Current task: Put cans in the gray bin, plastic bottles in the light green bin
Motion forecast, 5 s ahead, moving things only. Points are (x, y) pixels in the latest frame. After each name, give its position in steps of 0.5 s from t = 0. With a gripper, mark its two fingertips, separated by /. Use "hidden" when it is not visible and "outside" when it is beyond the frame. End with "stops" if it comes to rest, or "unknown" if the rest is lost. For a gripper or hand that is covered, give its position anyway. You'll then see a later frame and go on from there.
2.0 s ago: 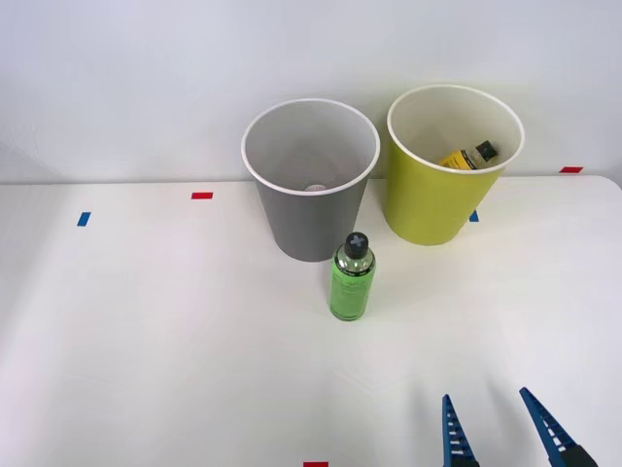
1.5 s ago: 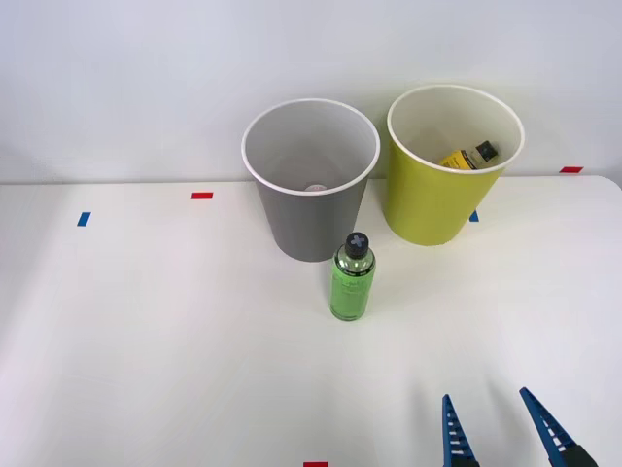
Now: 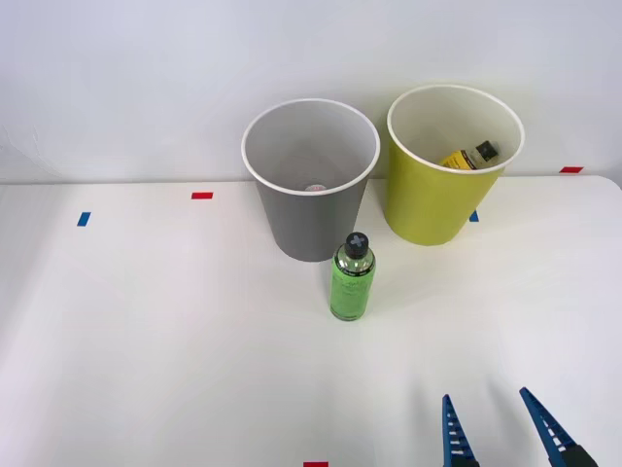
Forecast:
green-label plastic bottle: (352, 279) (352, 279) (352, 279) (352, 279) (352, 279) (352, 279) (352, 279) (352, 279) (352, 279) (357, 281) (380, 255)
robot's right gripper: (450, 399)/(522, 393) (451, 404)/(519, 398) (416, 400)/(487, 376) (372, 365)/(436, 332) (356, 334)/(417, 305) (335, 292)/(394, 268) (326, 274)/(383, 251) (322, 272)/(380, 249) (321, 271)/(373, 250) (343, 263)/(353, 259) (367, 267)/(376, 264)

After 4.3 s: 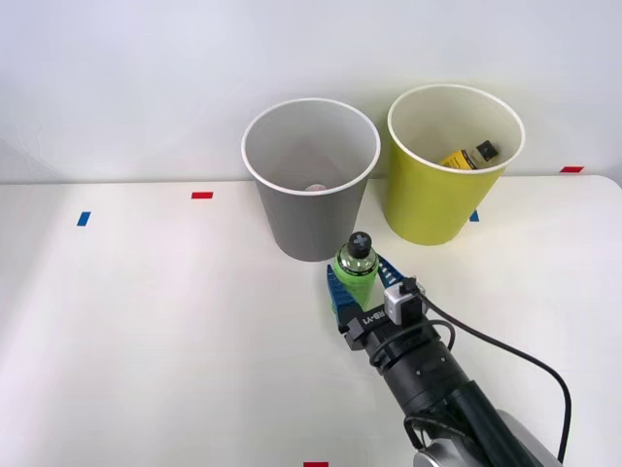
green-label plastic bottle: (354, 278) (362, 280) (400, 227) (435, 164) (451, 70) (464, 52) (456, 78) (444, 145) (444, 154) (420, 157) (418, 156)
robot's right gripper: (335, 266)/(362, 255) (352, 266)/(360, 263) (388, 249)/(398, 246) (426, 125)/(436, 125) (452, 35)/(462, 37) (469, 11)/(478, 13) (456, 12)/(486, 16) (427, 10)/(490, 20) (430, 11)/(492, 25) (499, 103)/(564, 119) (522, 220)/(587, 237)

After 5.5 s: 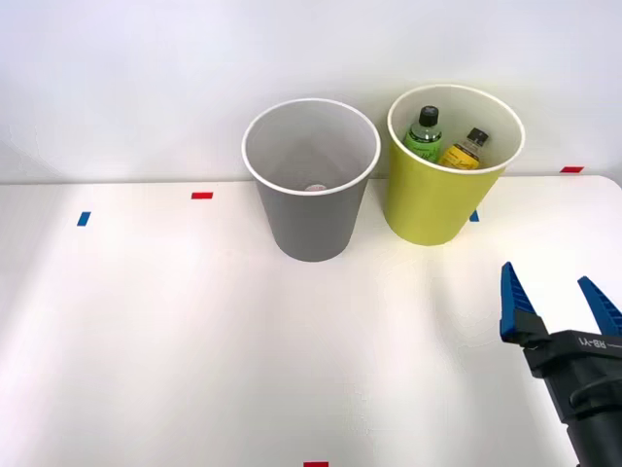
robot's right gripper: (512, 269)/(582, 282) (516, 302)/(594, 317) (493, 340)/(566, 356) (437, 368)/(511, 361) (430, 402)/(504, 392) (436, 412)/(512, 405) stops

